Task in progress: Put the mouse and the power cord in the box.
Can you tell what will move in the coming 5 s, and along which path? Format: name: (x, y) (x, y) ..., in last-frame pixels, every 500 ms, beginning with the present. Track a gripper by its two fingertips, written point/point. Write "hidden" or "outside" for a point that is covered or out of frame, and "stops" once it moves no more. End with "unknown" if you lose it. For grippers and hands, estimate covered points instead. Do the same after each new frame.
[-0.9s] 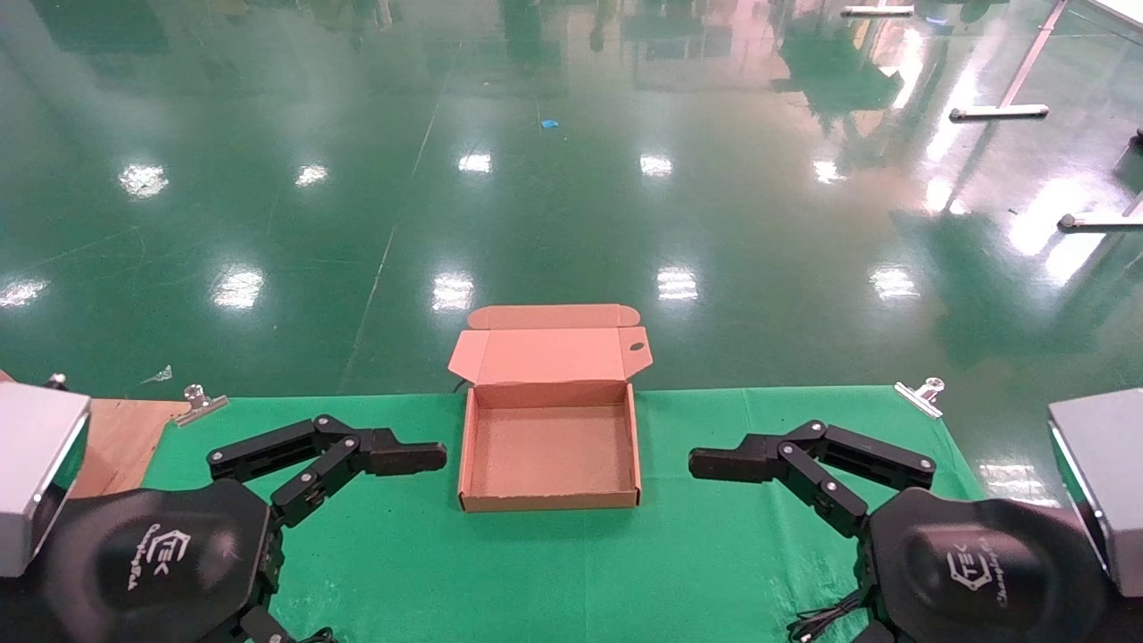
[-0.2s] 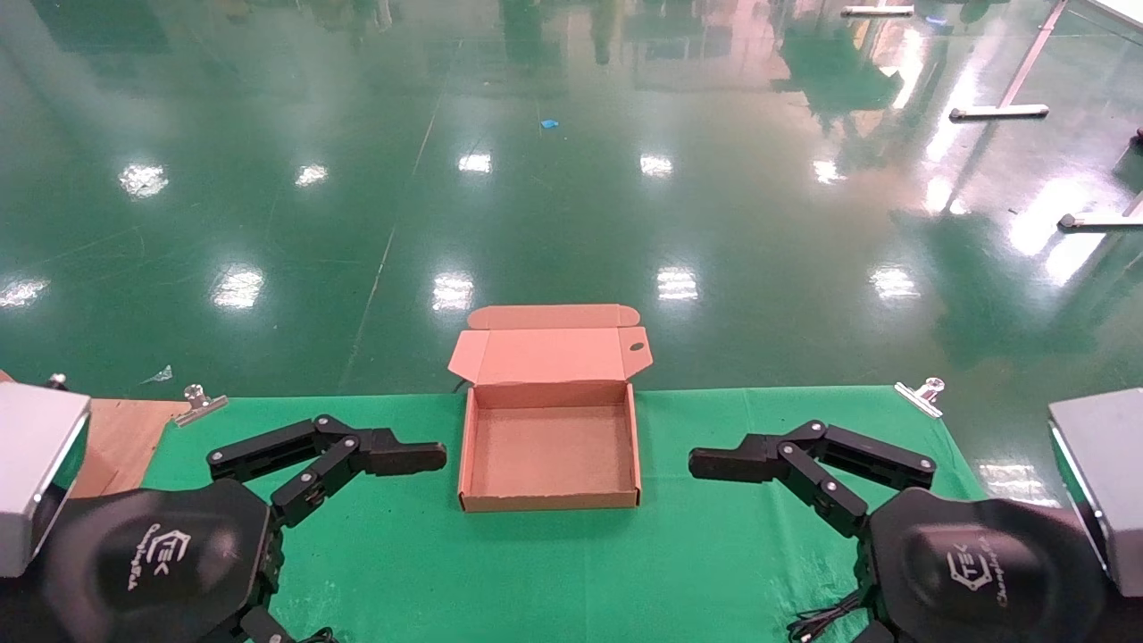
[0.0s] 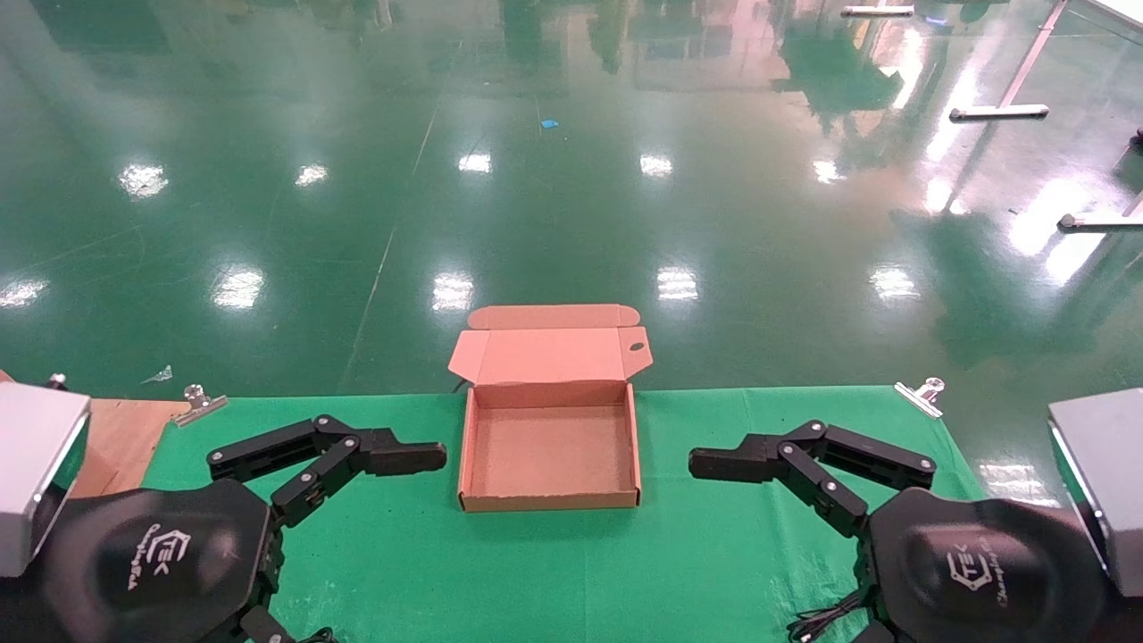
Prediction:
black bundled power cord: (277, 641) (277, 641) (277, 641) (277, 641) (277, 641) (277, 641) (277, 641) (312, 554) (352, 454) (392, 356) (434, 278)
black wired mouse: (939, 616) (939, 616) (939, 616) (939, 616) (939, 616) (939, 616) (939, 616) (862, 535) (773, 441) (686, 353) (630, 339)
robot's left gripper: (426, 640)/(428, 482) outside/(428, 601) outside/(347, 623) outside/(291, 620) outside/(281, 612) outside/(279, 615) outside/(277, 632) outside/(277, 638) (292, 560)/(296, 544) (383, 374)/(386, 360) (430, 273)/(432, 259)
robot's right gripper: outside/(701, 520) outside/(772, 631) outside/(854, 609) outside/(822, 585) outside/(797, 583) outside/(792, 587) outside/(792, 596) (804, 633)/(791, 607) (775, 539)/(770, 529) (672, 383)/(667, 373) (583, 328)/(578, 318)

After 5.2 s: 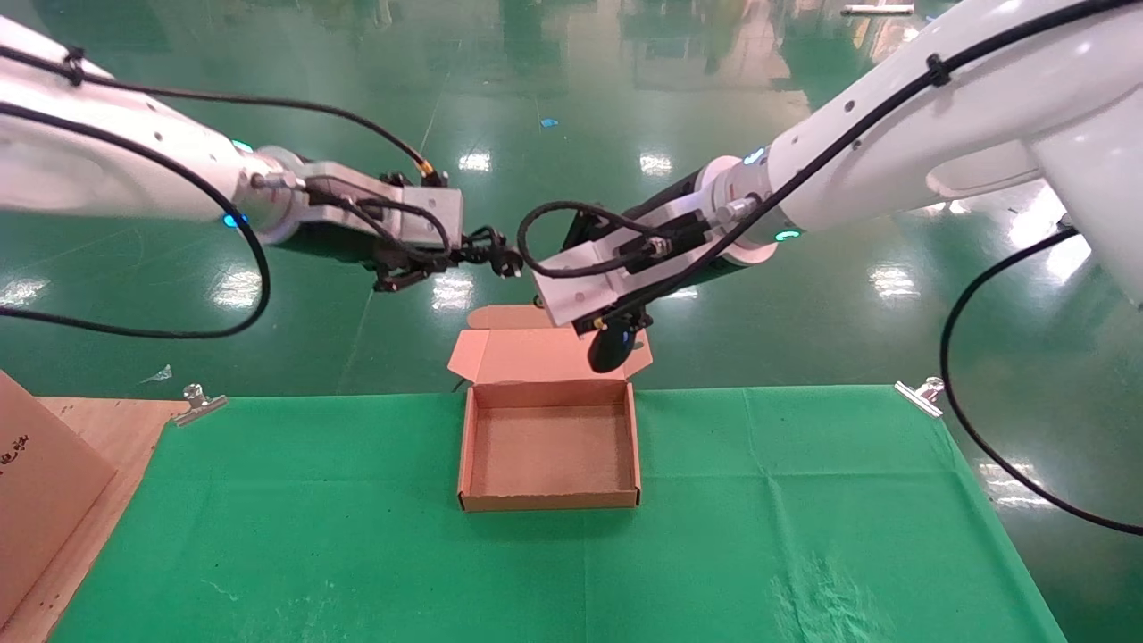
black bundled power cord: (448, 252) (496, 340) (525, 390) (536, 409) (543, 420) stops
black wired mouse: (611, 334) (650, 354) (651, 374) (631, 378) (588, 392) (547, 417) (563, 438) (579, 460) (586, 468) stops
robot's left gripper: (443, 276)/(444, 262) (486, 345)/(488, 332) (519, 379)/(520, 366) (520, 384)/(522, 362) (430, 376)/(426, 334) (350, 398)/(337, 342) (348, 401)/(334, 342) (371, 408)/(355, 350) (436, 421)/(409, 363) (470, 424)/(438, 360) (467, 470)/(443, 379)
robot's right gripper: (575, 315)/(571, 305) (603, 319)/(599, 310) (621, 371)/(617, 362) (599, 378)/(594, 369) (534, 360)/(529, 351) (498, 420)/(494, 412) (498, 441)/(491, 428) (500, 472)/(489, 438) (496, 537)/(497, 463) (522, 564)/(539, 465) (604, 598)/(621, 473)

